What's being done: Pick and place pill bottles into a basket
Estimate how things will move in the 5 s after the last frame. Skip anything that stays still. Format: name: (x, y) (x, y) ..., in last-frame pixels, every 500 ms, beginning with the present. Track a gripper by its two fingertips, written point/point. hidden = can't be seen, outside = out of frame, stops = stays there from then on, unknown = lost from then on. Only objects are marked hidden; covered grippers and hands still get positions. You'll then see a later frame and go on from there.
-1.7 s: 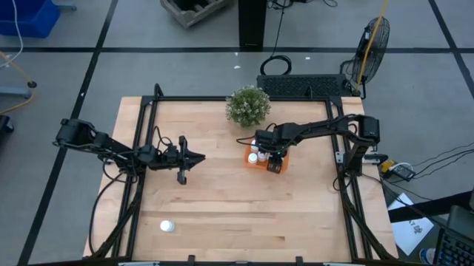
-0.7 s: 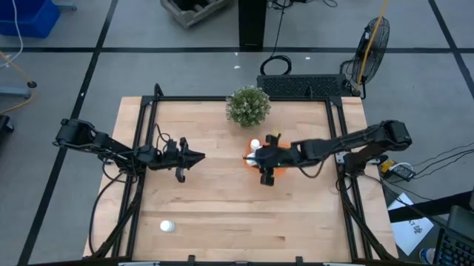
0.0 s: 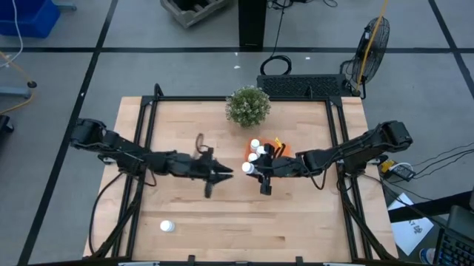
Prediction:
white pill bottle: (250, 168) (251, 173) (250, 175) (248, 176) (247, 177) (247, 174) (251, 159) (263, 154) (274, 150) stops
robot's left gripper: (233, 172)/(234, 176) (244, 163)/(248, 176) (247, 165)/(250, 179) (246, 167)/(249, 180) (247, 172)/(249, 181) (248, 170)/(249, 179) (250, 151)/(252, 158) (270, 147)/(271, 154) (278, 145)/(279, 152) stops
robot's right gripper: (247, 173)/(248, 165) (249, 177)/(250, 169) (246, 180)/(247, 172) (244, 185)/(244, 177) (245, 186)/(244, 177) (250, 181)/(250, 168) (273, 153)/(278, 141) (280, 148)/(285, 137) (285, 147)/(290, 137) stops

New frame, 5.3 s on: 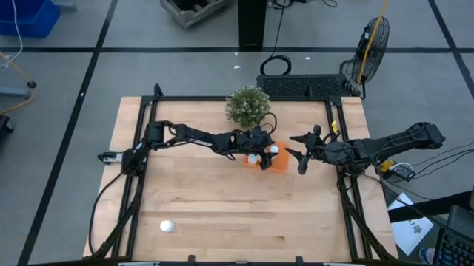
robot's left gripper: (274, 143)/(278, 153) (277, 144)/(279, 156) (260, 191)/(260, 192) (208, 207)/(209, 208) (188, 218)/(188, 221) (192, 188)/(196, 202) (194, 212)/(187, 231) (176, 215)/(161, 229) (172, 218)/(156, 230) stops
robot's right gripper: (286, 147)/(290, 138) (285, 149)/(289, 139) (283, 170)/(282, 160) stops

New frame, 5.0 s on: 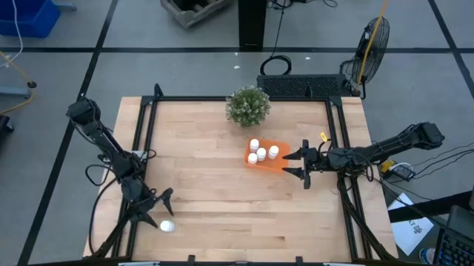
white pill bottle: (167, 226) (168, 226) (168, 225) (169, 225) (169, 225) (169, 225) (169, 225) (171, 221) (173, 218) (181, 211) (196, 197)
robot's left gripper: (172, 218)/(157, 229) (175, 216)/(160, 228) (173, 219)/(157, 231) (175, 221)/(159, 232) (177, 226)/(161, 237) (183, 220)/(169, 233) (180, 220)/(166, 234) (184, 214)/(172, 229) (182, 217)/(173, 228) (185, 211)/(180, 220) (202, 192)/(199, 201)

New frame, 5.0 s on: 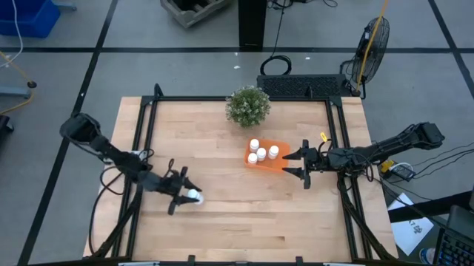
white pill bottle: (196, 197) (228, 180) (260, 168) (249, 190) (233, 196) (226, 191) (219, 186) (214, 182) (215, 184) (226, 192) (241, 210)
robot's left gripper: (202, 192)/(199, 201) (234, 174)/(233, 184) (272, 157)/(272, 164) (270, 177)/(270, 178) (228, 182)/(228, 184) (220, 173)/(221, 188) (217, 174)/(220, 188) (212, 174)/(217, 183) (219, 180)/(223, 189) (231, 187)/(231, 195) (241, 188)/(240, 195)
robot's right gripper: (282, 168)/(282, 158) (282, 168)/(282, 158) (282, 168)/(282, 158) (282, 168)/(282, 158) (282, 168)/(282, 158) (282, 168)/(282, 158) (282, 168)/(282, 158) (282, 167)/(282, 157) (284, 160)/(284, 151) (279, 166)/(279, 156) (274, 183)/(273, 174)

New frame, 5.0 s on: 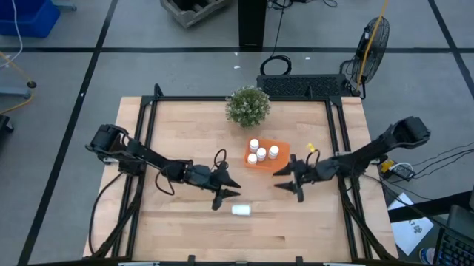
white pill bottle: (241, 210) (244, 227) (238, 236) (236, 234) (230, 217) (224, 189) (221, 188) (223, 178) (223, 175) stops
robot's left gripper: (241, 188)/(240, 195) (232, 189)/(232, 195) (208, 181)/(207, 187) (204, 185)/(202, 190) (205, 186)/(204, 192) (211, 180)/(211, 193) (218, 182)/(219, 200) (214, 184)/(213, 199) (212, 168)/(213, 186) (218, 163)/(217, 181) (218, 164)/(216, 179)
robot's right gripper: (274, 183)/(273, 174) (254, 214)/(252, 203) (241, 240)/(240, 229) (237, 237)/(236, 226) (230, 220)/(230, 212) (223, 193)/(225, 185) (220, 190)/(221, 182) (220, 183)/(222, 174) (222, 180)/(224, 171) (219, 177)/(220, 168) (218, 178)/(219, 169)

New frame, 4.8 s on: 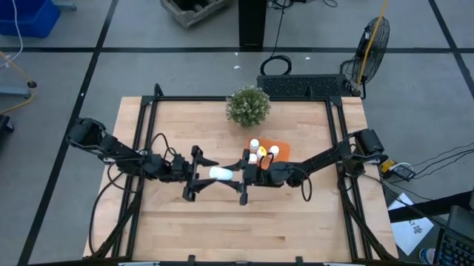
white pill bottle: (221, 174) (220, 171) (221, 172) (224, 171) (235, 164) (252, 159) (272, 157) (277, 161) stops
robot's left gripper: (219, 164)/(216, 180) (219, 163)/(217, 176) (222, 165)/(220, 176) (225, 165)/(224, 175) (230, 160)/(229, 169) (256, 148)/(256, 156) (277, 152)/(276, 159) (282, 156)/(281, 164) stops
robot's right gripper: (219, 178)/(220, 169) (218, 176)/(219, 167) (218, 176)/(218, 167) (219, 182)/(222, 162) (248, 178)/(254, 158) (269, 170)/(277, 152) (278, 168)/(288, 151) stops

